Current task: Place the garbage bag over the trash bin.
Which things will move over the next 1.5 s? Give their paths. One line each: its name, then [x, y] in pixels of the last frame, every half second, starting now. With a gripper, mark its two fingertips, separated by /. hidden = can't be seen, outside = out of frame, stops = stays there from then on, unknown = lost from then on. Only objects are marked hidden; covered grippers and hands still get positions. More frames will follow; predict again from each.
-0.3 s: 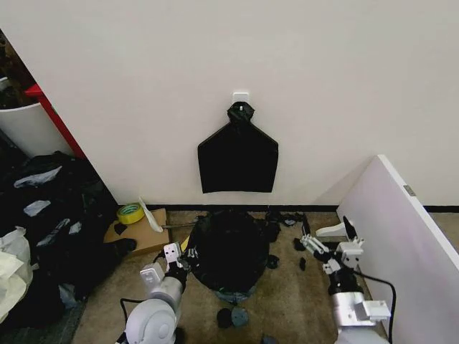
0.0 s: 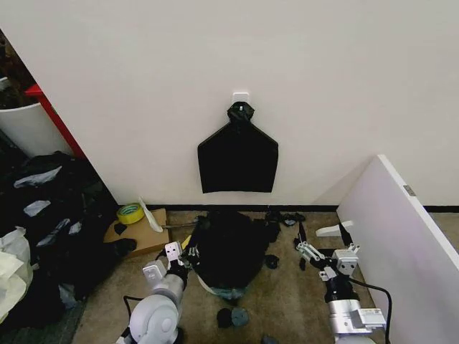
robot's left gripper: [195, 243]/[198, 242] [186, 248]/[203, 243] [180, 245]/[204, 240] [157, 226]/[188, 226]
robot's right gripper: [337, 224]/[303, 223] [335, 223]/[300, 224] [336, 225]/[301, 225] [332, 233]/[298, 234]

